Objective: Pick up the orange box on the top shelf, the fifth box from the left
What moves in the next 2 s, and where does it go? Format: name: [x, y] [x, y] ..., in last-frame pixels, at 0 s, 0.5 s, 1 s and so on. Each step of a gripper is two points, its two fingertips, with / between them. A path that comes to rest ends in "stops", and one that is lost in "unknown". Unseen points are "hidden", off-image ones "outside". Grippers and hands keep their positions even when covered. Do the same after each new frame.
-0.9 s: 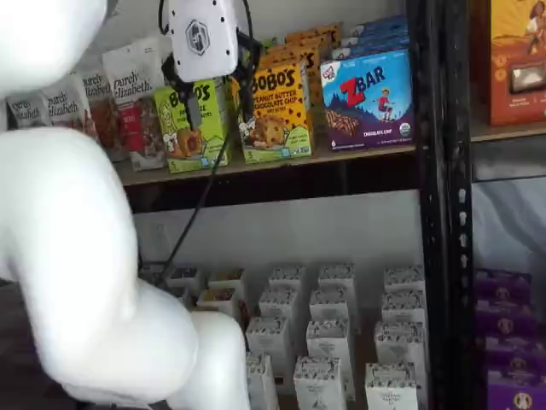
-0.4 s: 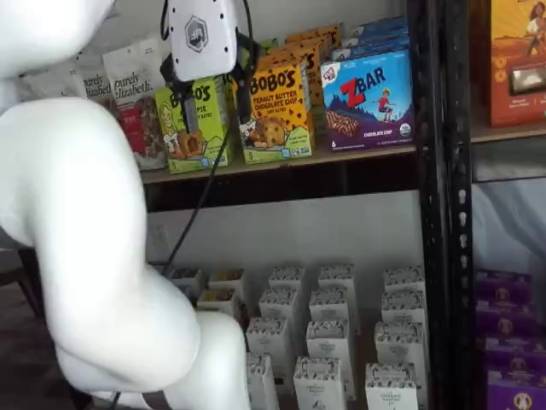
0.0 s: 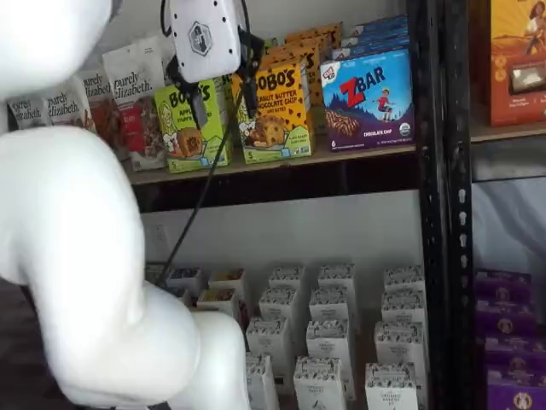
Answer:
gripper: [206, 122]/[253, 113] [218, 105]/[262, 95] [224, 98]/[268, 88] [233, 91]/[275, 81] [230, 79]/[270, 68]

